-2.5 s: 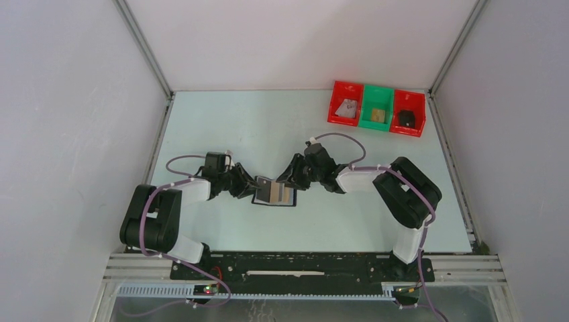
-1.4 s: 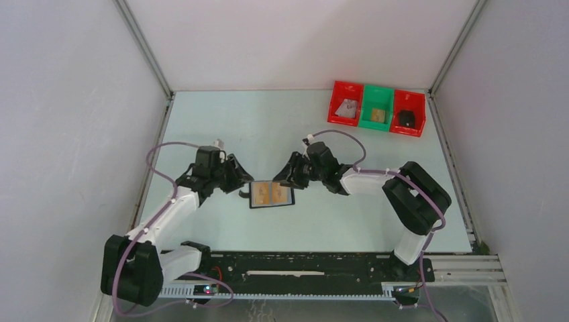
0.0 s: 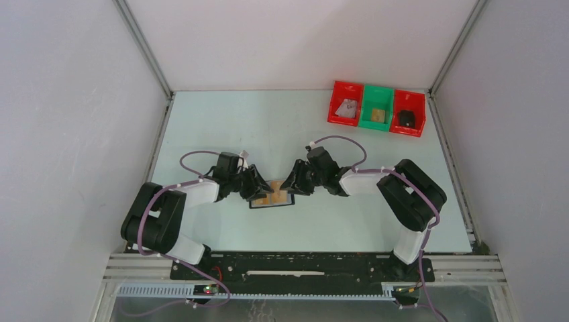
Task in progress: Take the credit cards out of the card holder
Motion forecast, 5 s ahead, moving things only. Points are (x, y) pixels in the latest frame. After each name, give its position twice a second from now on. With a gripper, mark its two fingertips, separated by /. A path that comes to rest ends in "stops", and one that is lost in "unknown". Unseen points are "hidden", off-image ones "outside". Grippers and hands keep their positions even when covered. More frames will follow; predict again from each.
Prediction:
black card holder: (271, 194) (271, 194) (270, 194) (269, 193) (268, 193) (267, 192) (270, 192) (282, 193) (287, 194) (284, 197) (283, 197)
orange credit card: (279, 193) (278, 193) (276, 193) (274, 192) (273, 192) (272, 191) (274, 191) (286, 191) (291, 192) (288, 196) (287, 196)
robot's left gripper: (266, 195)/(272, 191) (266, 195)/(272, 191) (267, 195)/(272, 191) (265, 194)/(268, 191) (264, 194)/(266, 192) (263, 193)/(265, 192) (266, 192)/(267, 192) (280, 191)/(280, 191) (285, 196)/(285, 196) (278, 194)/(282, 190) (275, 195)/(281, 191)
robot's right gripper: (281, 188)/(288, 191) (280, 189)/(287, 192) (278, 189)/(285, 192) (279, 191)/(281, 192) (280, 193)/(280, 193) (278, 192)/(278, 192) (280, 191)/(280, 191) (294, 186)/(294, 186) (298, 188)/(298, 188) (295, 195)/(296, 196) (295, 194)/(295, 195)

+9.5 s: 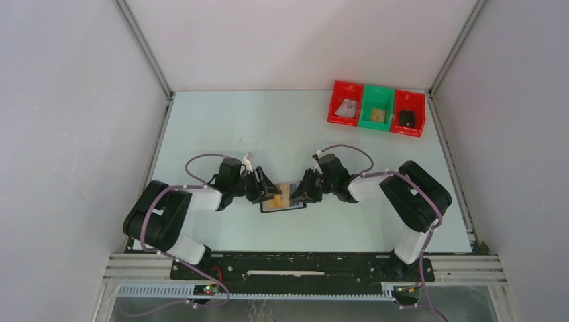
orange credit card: (282, 196) (284, 196) (284, 196) (284, 196) (283, 196) (283, 196) (282, 196) (281, 196) (278, 194) (276, 189) (282, 181)
robot's left gripper: (272, 197)/(280, 192) (274, 195)/(282, 190) (274, 195)/(282, 190) (274, 195)/(281, 190) (274, 195)/(281, 190) (275, 195)/(281, 191) (275, 196)/(281, 192) (278, 202)/(280, 201) (274, 203)/(274, 203) (275, 190)/(275, 190) (279, 189)/(279, 189)
robot's right gripper: (291, 197)/(293, 198) (297, 189)/(303, 193) (298, 190)/(304, 194) (298, 190)/(305, 193) (287, 194)/(293, 197) (287, 195)/(293, 198) (287, 195)/(292, 198) (286, 194)/(291, 197) (286, 193)/(292, 196) (292, 180)/(298, 185) (286, 174)/(288, 178)

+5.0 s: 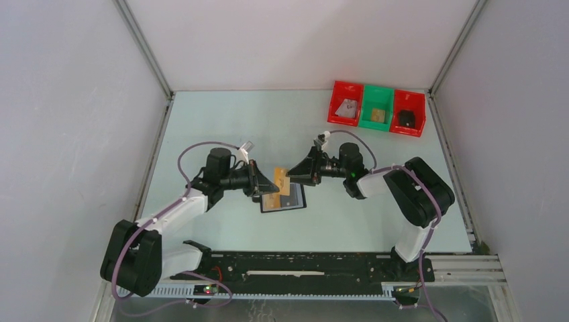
orange credit card: (282, 181) (283, 180) (321, 134) (361, 108) (379, 101) (374, 111) (373, 114) hidden (373, 114) stops
robot's left gripper: (279, 189)/(279, 189) (279, 188)/(279, 188) (272, 176)/(277, 174) (270, 172)/(275, 170) (270, 176)/(276, 173) (270, 177)/(277, 174) (267, 176)/(274, 173) (264, 188)/(272, 184) (260, 201)/(267, 197) stops
robot's right gripper: (287, 173)/(288, 178) (283, 178)/(283, 178) (317, 136)/(317, 136) (386, 99)/(386, 99) (381, 98)/(381, 98) (371, 110)/(375, 112) (377, 94)/(386, 98) (310, 175)/(317, 178) (292, 191)/(300, 193) (288, 192)/(295, 195) (285, 191)/(292, 193)

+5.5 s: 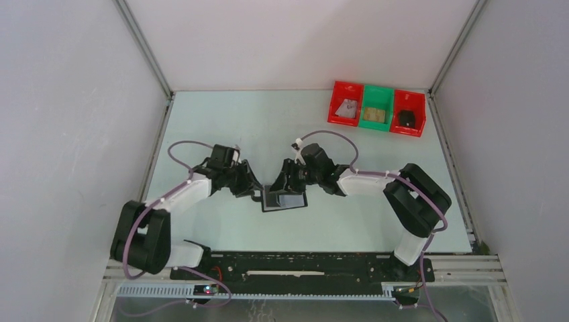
robot's left gripper: (254, 192)/(261, 188) (247, 186)/(254, 182) (249, 187)/(256, 183) (258, 189)/(265, 186) (269, 190)/(277, 187) (271, 191)/(279, 187) (270, 191)/(278, 187) (249, 174)/(256, 169) (257, 183)/(264, 179) (260, 195)/(268, 190) (262, 198)/(271, 193)
robot's right gripper: (270, 191)/(277, 193) (269, 192)/(276, 194) (287, 191)/(295, 194) (301, 182)/(308, 185) (292, 192)/(298, 194) (294, 191)/(301, 194) (289, 193)/(296, 195) (264, 192)/(270, 193) (272, 194)/(279, 195) (285, 191)/(291, 193) (287, 191)/(293, 193)

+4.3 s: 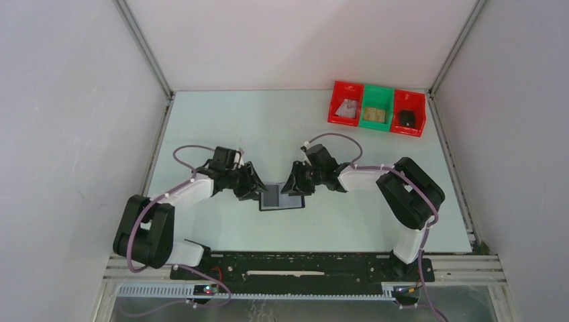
black card holder: (282, 197) (282, 197) (282, 197) (284, 196) (288, 196) (289, 195) (289, 195) (289, 195) (290, 194) (294, 194) (296, 194)
robot's left gripper: (259, 195)/(267, 190) (262, 198)/(271, 193) (260, 199)/(270, 194) (264, 198)/(273, 194) (270, 195)/(278, 191) (281, 187)/(289, 184) (278, 190)/(288, 186) (268, 193)/(280, 189) (270, 194)/(282, 191) (273, 195)/(284, 191) (280, 193)/(291, 191)
robot's right gripper: (282, 192)/(289, 194) (287, 191)/(293, 193) (287, 191)/(293, 193) (287, 191)/(294, 193) (287, 191)/(294, 193) (290, 192)/(296, 194) (300, 186)/(306, 189) stops

